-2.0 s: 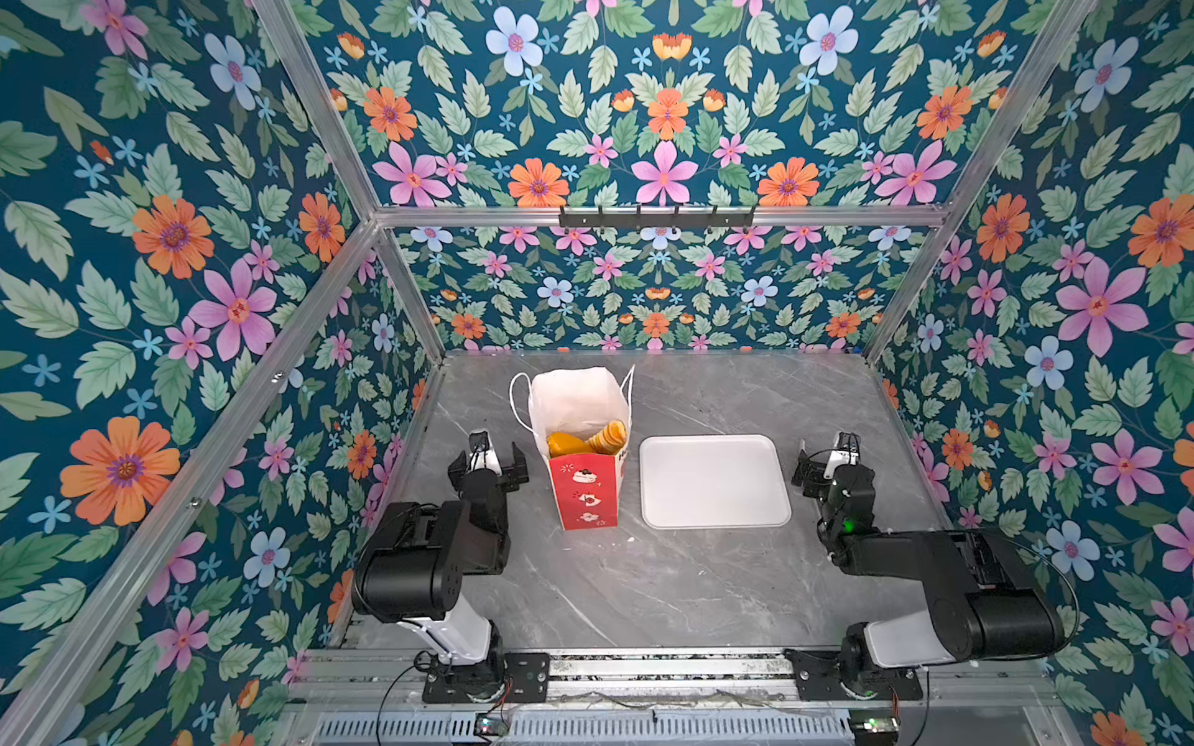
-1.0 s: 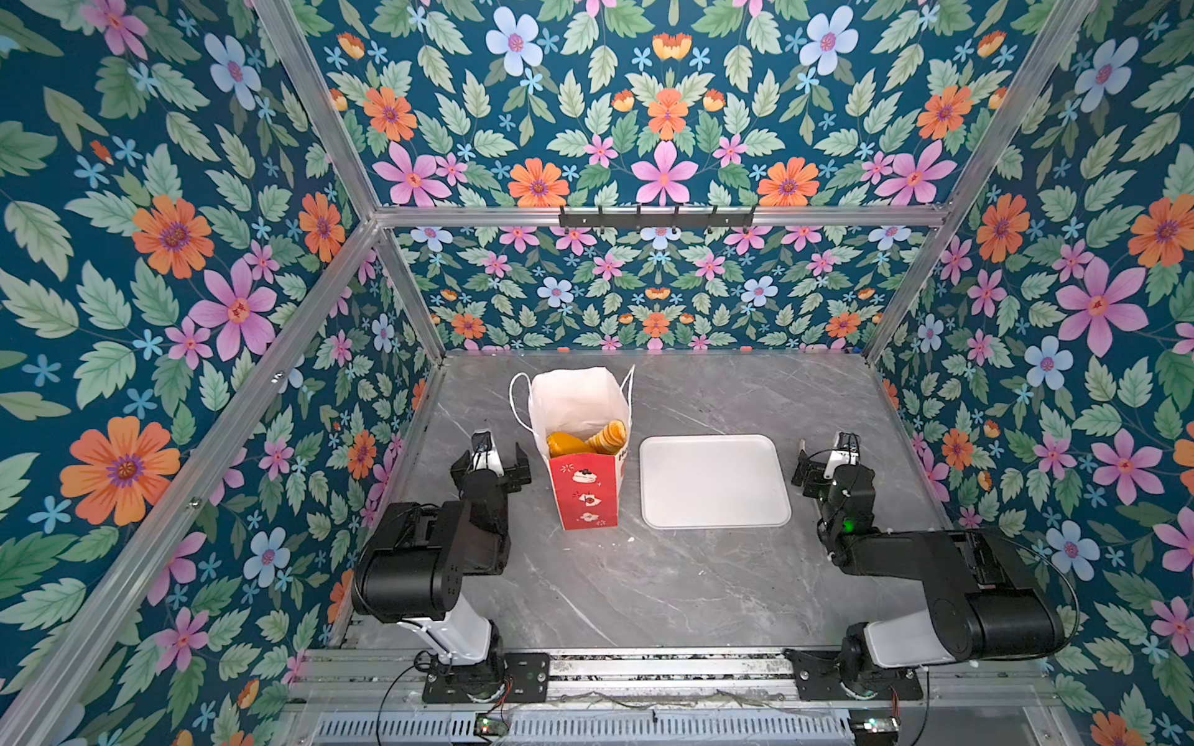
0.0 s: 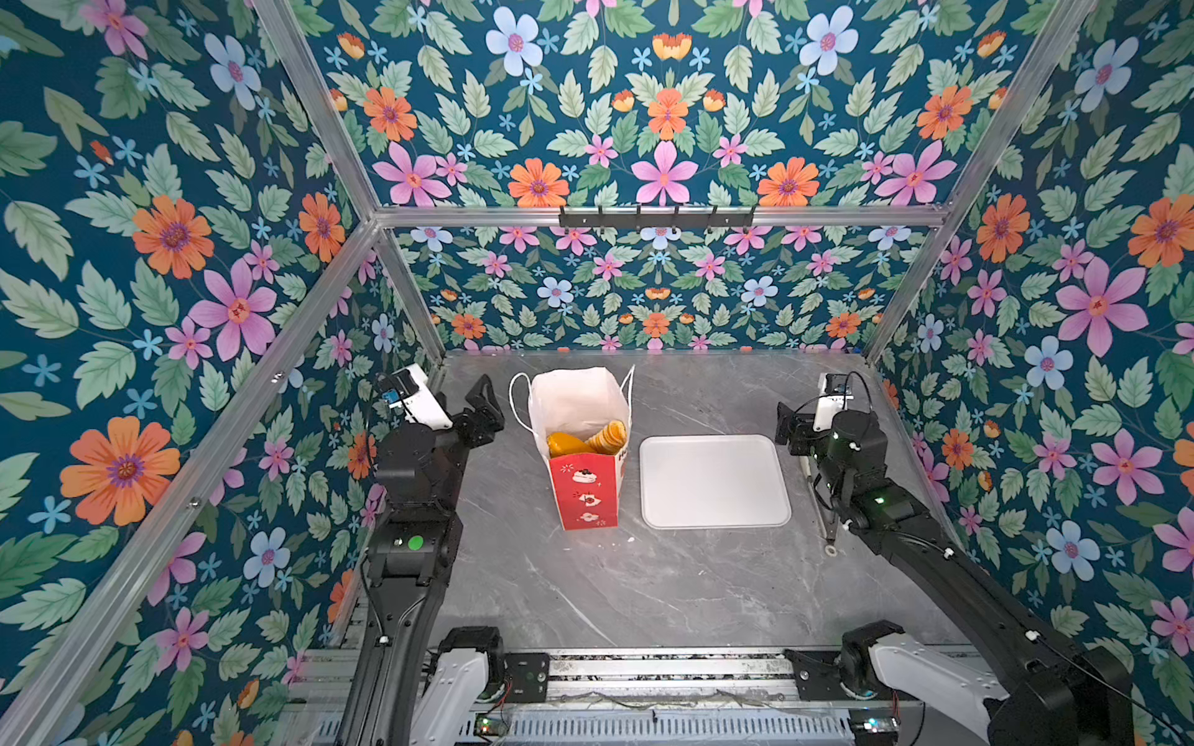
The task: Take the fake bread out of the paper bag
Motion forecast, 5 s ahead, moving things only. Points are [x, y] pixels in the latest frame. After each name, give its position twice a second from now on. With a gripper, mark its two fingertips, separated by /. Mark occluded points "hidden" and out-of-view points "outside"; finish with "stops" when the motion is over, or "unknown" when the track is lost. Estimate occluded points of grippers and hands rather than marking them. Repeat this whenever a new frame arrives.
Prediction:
red and white paper bag: [582, 448] [582, 448] [582, 448] [589, 444] [586, 444] [552, 413] [532, 401] [549, 384] [558, 401] [584, 438] [597, 458]
oval orange bread loaf: [571, 448] [571, 448] [571, 448] [578, 446] [576, 446] [542, 416] [524, 401] [534, 388] [549, 416] [592, 452] [616, 472]
long striped bread roll: [604, 442] [604, 442] [604, 442] [610, 440] [608, 442] [572, 426] hidden [558, 395] [576, 421] hidden hidden
robot's left gripper: [449, 392]/[490, 377] [521, 440]/[547, 428] [524, 423]/[549, 410] [544, 411]/[564, 405] [545, 405]/[545, 405] [535, 353]/[535, 353] [536, 305]/[536, 305] [532, 293]/[532, 293] [561, 330]/[561, 330] [600, 383]/[600, 383] [607, 397]/[607, 397]
robot's right gripper: [780, 406]/[829, 407] [771, 437]/[818, 438] [773, 450]/[819, 451] [771, 453]/[817, 454] [769, 456]/[815, 457] [771, 454]/[817, 455] [773, 462]/[820, 464] [770, 464]/[816, 466] [767, 466]/[811, 470] [763, 467]/[807, 472] [803, 487]/[851, 503]

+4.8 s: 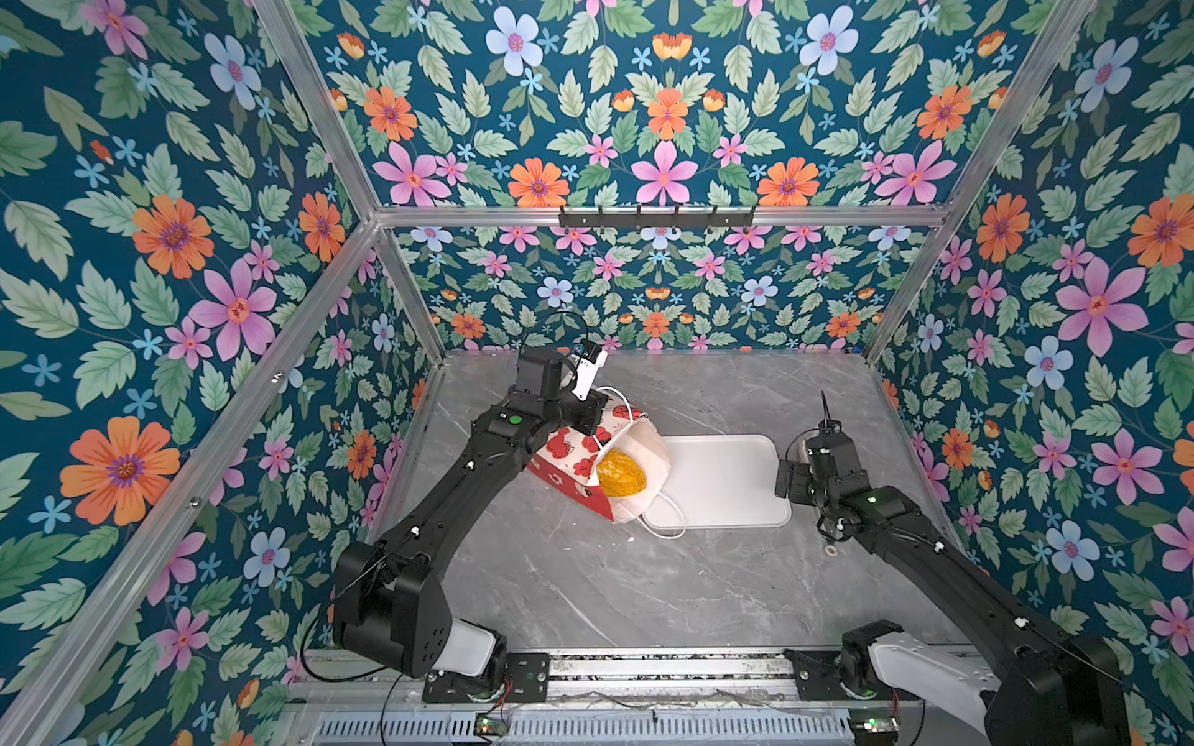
metal tongs with white tips: [819, 496] [819, 496] [819, 496] [818, 493] [804, 483] [787, 471] [728, 510] [683, 513] [663, 502] [662, 493] [659, 489]
robot's left gripper: [608, 397]/[608, 398] [594, 388]/[594, 388] [579, 381]/[580, 381] [583, 383]/[583, 383] stops
robot's right gripper: [781, 473]/[829, 481] [803, 494]/[850, 513] [803, 499]/[849, 519] [801, 504]/[837, 519] [812, 507]/[827, 513] [796, 489]/[807, 492] [716, 540]/[724, 534] [693, 541]/[699, 534] [674, 521]/[684, 509] [676, 510]/[687, 496] [673, 504]/[684, 487]

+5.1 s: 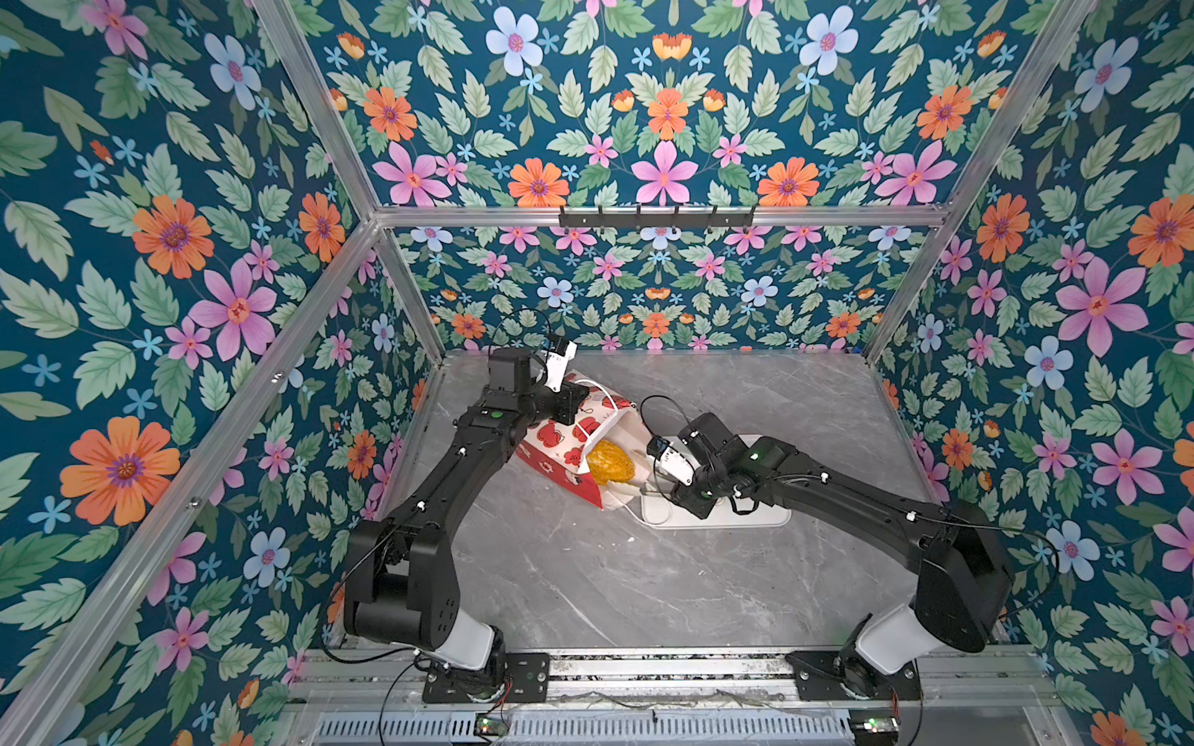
oval orange bread loaf: [608, 461] [608, 461] [608, 461] [606, 460] [615, 459] [669, 457] [735, 457] [754, 466] [756, 471] stops
metal tongs with white tips: [659, 489] [651, 482] [646, 477] [649, 475] [663, 481] [715, 496] [768, 504] [782, 511] [784, 514] [785, 514] [752, 503]
robot's right gripper: [673, 501]/[684, 484] [665, 493]/[674, 474] [661, 488]/[670, 469] [661, 485]/[666, 475] [676, 491]/[682, 481] [726, 517]/[735, 509] [765, 517]/[777, 513] [775, 524]/[787, 522] [773, 532]/[790, 532] [774, 528]/[796, 528] [761, 507]/[781, 503]

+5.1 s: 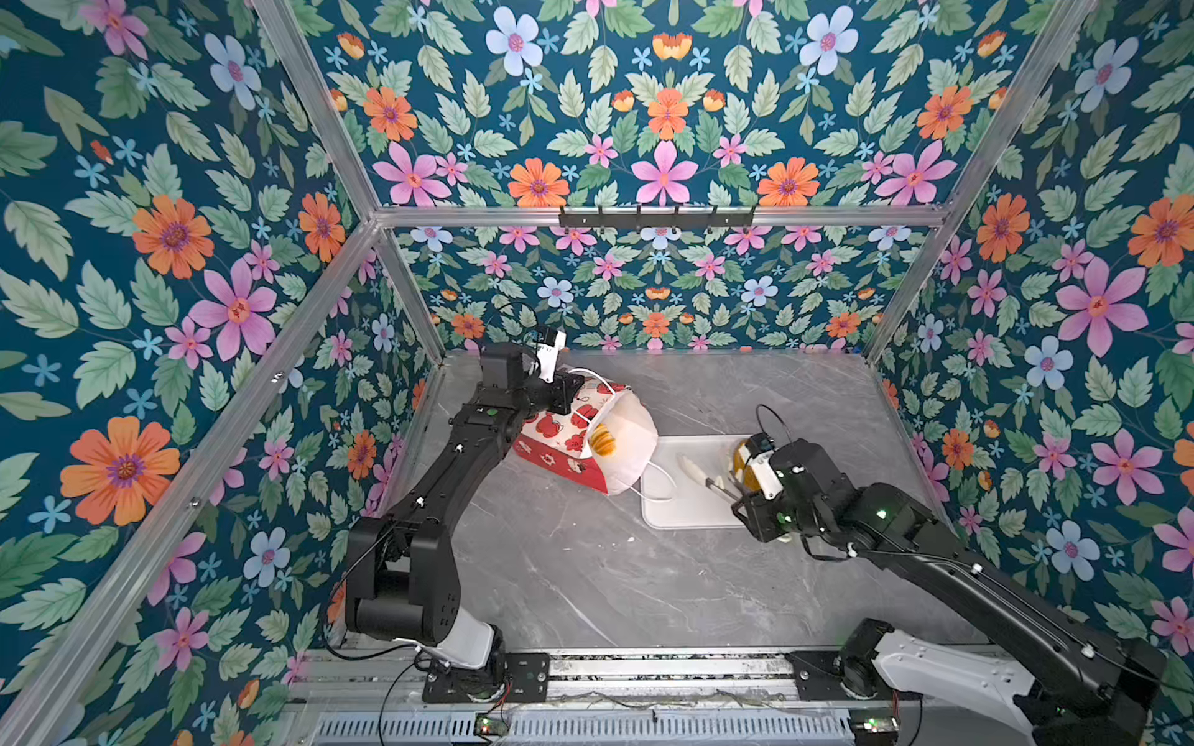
long striped bread roll: [597, 438] [597, 438] [597, 438] [597, 440] [595, 442] [598, 442] [608, 444] [648, 455] [699, 465] [716, 470] [718, 472]
metal tongs with white tips: [737, 498] [666, 489] [643, 468] [632, 460] [625, 458] [632, 459] [650, 466] [694, 490] [741, 511] stops
robot's right gripper: [733, 510]/[751, 502] [660, 496]/[672, 485] [643, 479]/[656, 470] [631, 468]/[643, 460] [627, 470]/[637, 462] [633, 465]/[641, 459] [650, 477]/[658, 471] [694, 502]/[703, 496] [745, 530]/[756, 525] [753, 532]/[764, 529] [742, 532]/[753, 529]

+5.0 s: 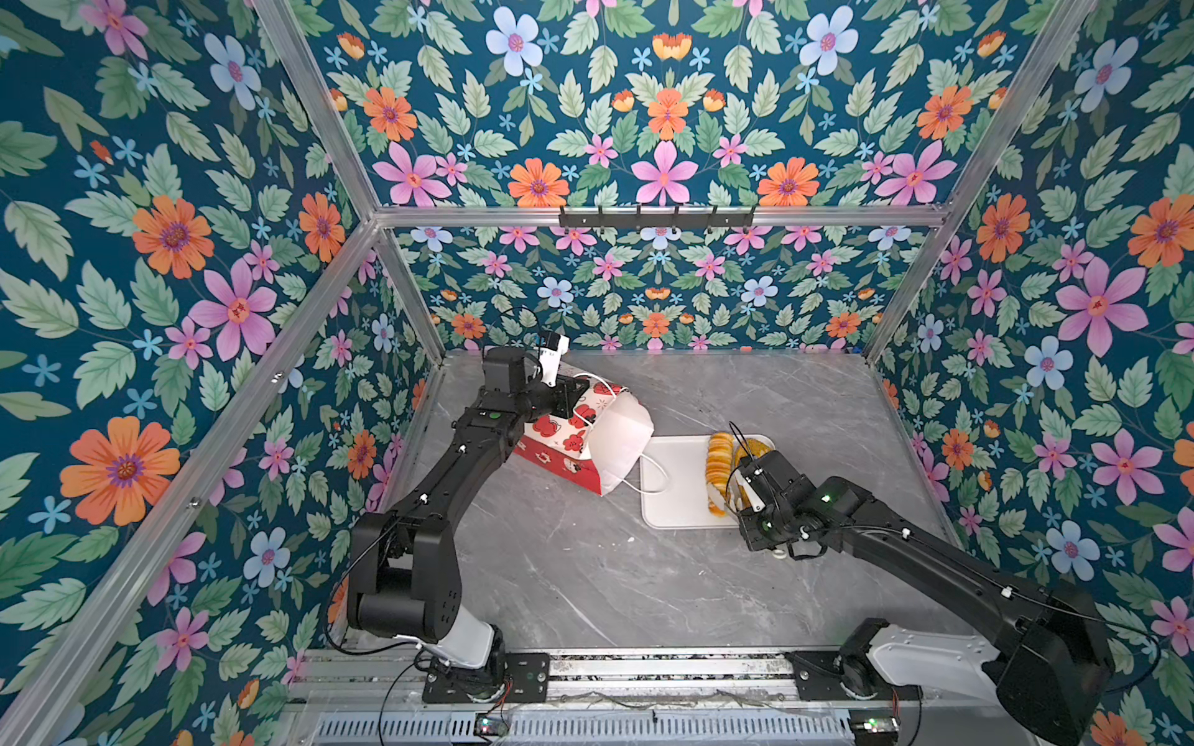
small croissant: hidden hidden hidden hidden hidden hidden hidden hidden [592, 437] [636, 445] [688, 460]
metal tongs with white tips: [746, 515] [750, 517] [713, 496] [655, 475] [630, 464] [621, 459] [612, 453] [616, 455] [636, 460] [684, 477] [727, 495]
robot's right gripper: [742, 532]/[753, 529] [745, 532]/[762, 527] [709, 511]/[723, 504] [641, 480]/[651, 474] [627, 474]/[639, 468] [618, 468]/[630, 463] [609, 466]/[621, 462] [610, 465]/[617, 462] [634, 473]/[642, 470] [688, 496]/[697, 492] [727, 511]/[737, 508]

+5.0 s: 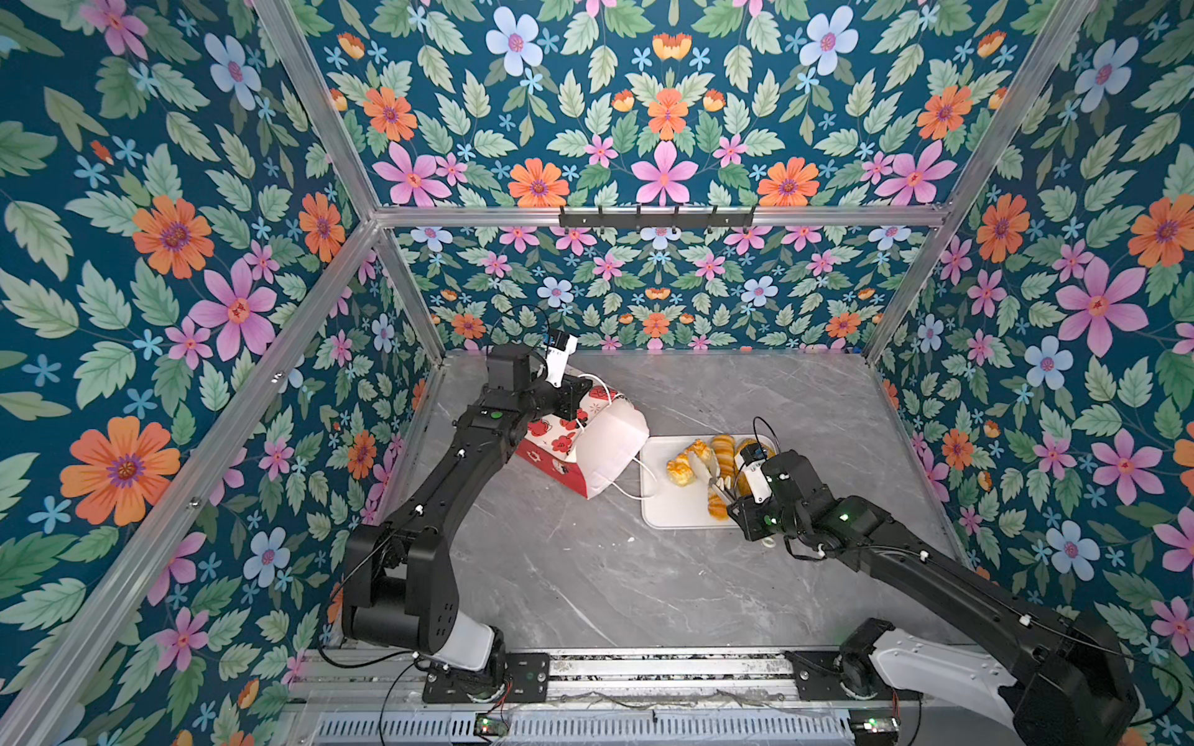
red and white paper bag: [582, 438] [580, 438] [580, 438] [579, 437] [574, 436] [570, 435] [569, 426] [569, 427] [569, 425] [565, 421] [563, 416]
metal tongs with white tips: [728, 496] [722, 485] [733, 488] [699, 480] [644, 464] [617, 450] [603, 439] [599, 437] [592, 443] [584, 440] [580, 436]
robot's right gripper: [727, 511]/[737, 508] [717, 497]/[727, 495] [728, 503]/[742, 499] [709, 493]/[722, 487] [641, 480]/[652, 474] [612, 457]/[623, 452] [605, 448]/[617, 444] [598, 443]/[610, 440] [592, 451]/[604, 448] [582, 451]/[594, 447] [581, 443]/[594, 439]

